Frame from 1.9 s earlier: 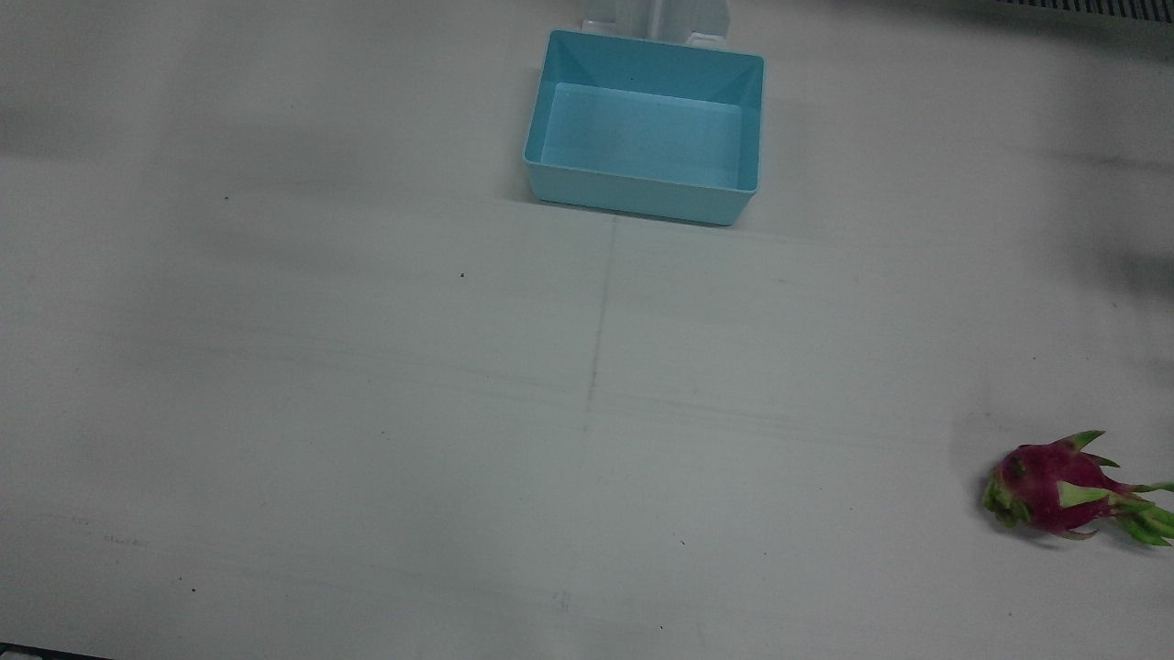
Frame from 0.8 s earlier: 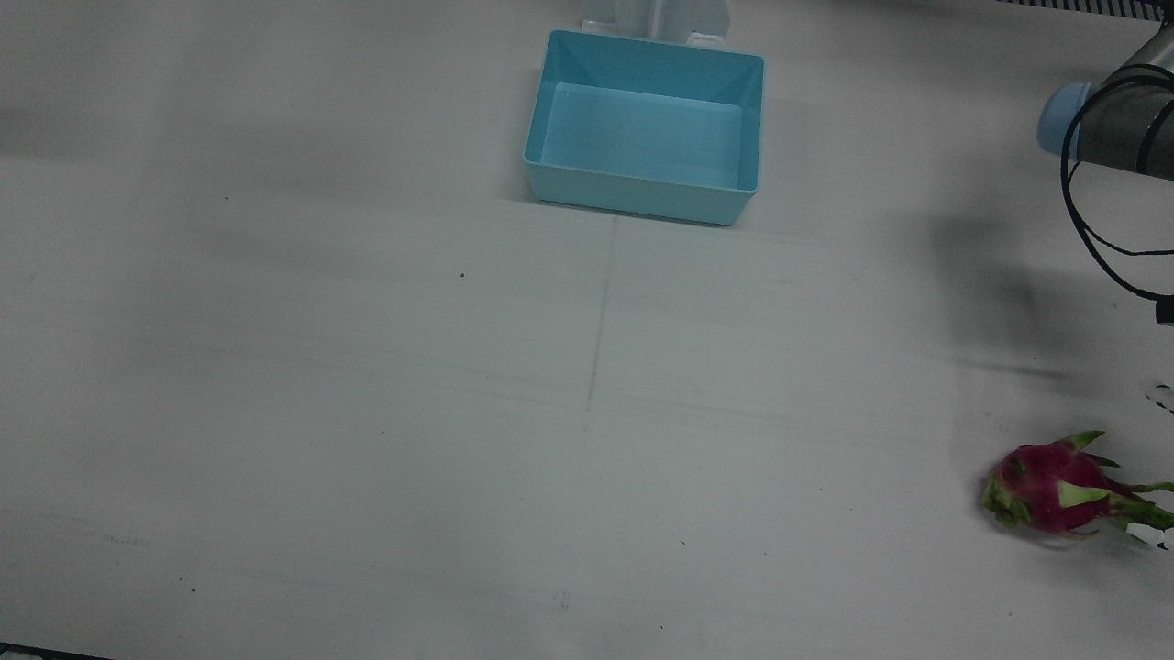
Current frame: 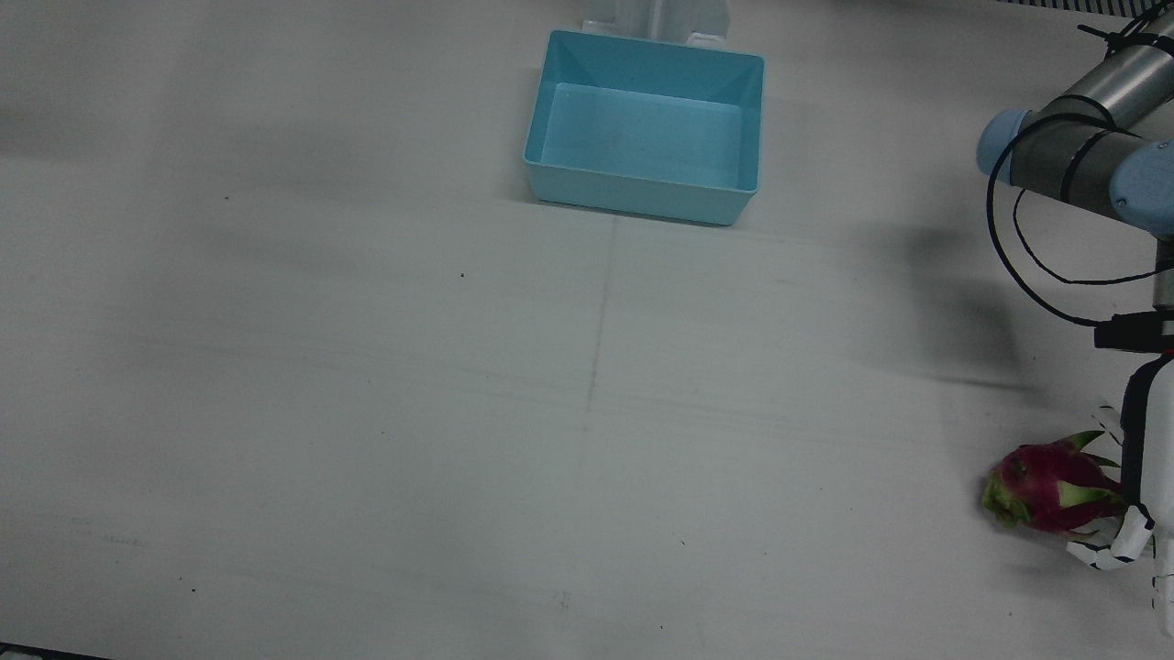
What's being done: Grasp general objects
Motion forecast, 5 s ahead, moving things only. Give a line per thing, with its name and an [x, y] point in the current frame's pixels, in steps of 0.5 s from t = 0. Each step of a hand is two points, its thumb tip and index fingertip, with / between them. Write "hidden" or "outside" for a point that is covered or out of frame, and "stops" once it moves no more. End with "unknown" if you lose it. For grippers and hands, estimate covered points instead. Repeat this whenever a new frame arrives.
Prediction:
pink dragon fruit: [1062, 488] [1062, 488] [1062, 487] [1060, 481] [1058, 475] [1057, 470] [1048, 465] [1003, 461] [947, 417] [857, 260] [766, 135]
white robot hand: [1101, 407]/[1069, 546] [1093, 413]/[1061, 547] [1085, 418]/[1051, 547] [1065, 413]/[1018, 534] [1051, 409]/[999, 523] [1047, 406]/[1001, 515] [1038, 401]/[994, 505] [1009, 390]/[949, 493] [968, 345]/[890, 431] [898, 207]/[795, 232] [812, 98]/[703, 97]

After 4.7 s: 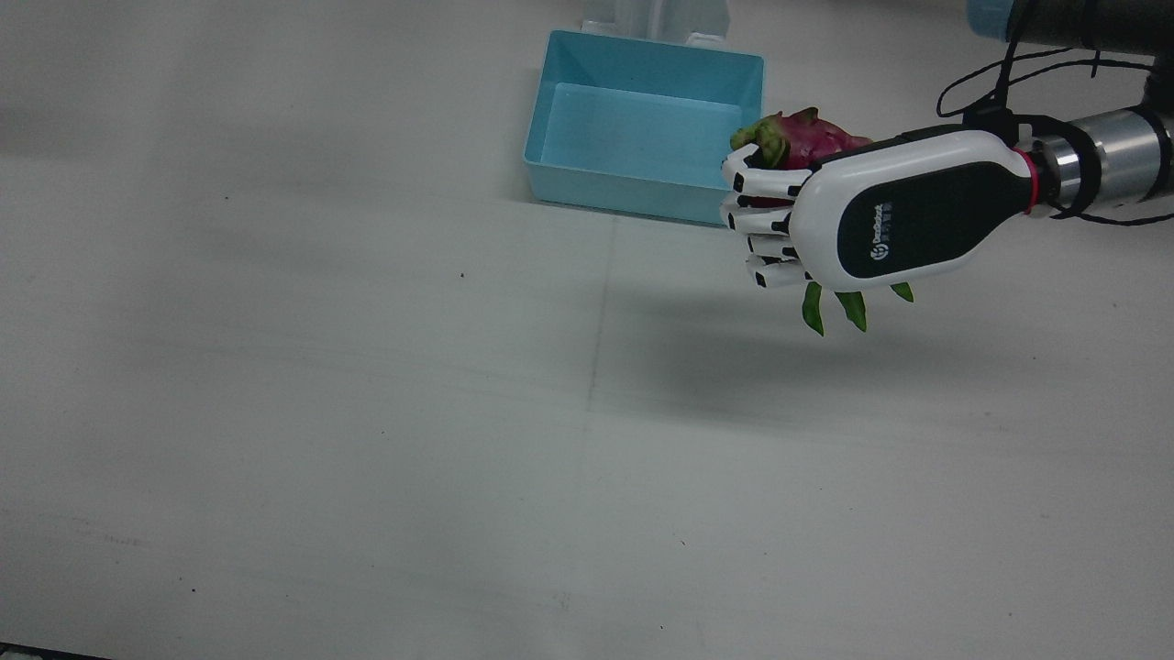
pink dragon fruit: [818, 193] [726, 92] [679, 26] [734, 37] [774, 52] [719, 83] [664, 114] [635, 127] [635, 121] stops
blue plastic bin: [646, 127] [646, 127] [649, 127] [660, 130] stops
white robot hand: [868, 148]/[754, 147] [770, 61]/[665, 60] [720, 4]/[623, 2] [777, 17]/[686, 7] [822, 26]/[734, 10] [782, 18]/[684, 6] [742, 10]/[634, 2] [721, 5]/[607, 0] outside outside outside

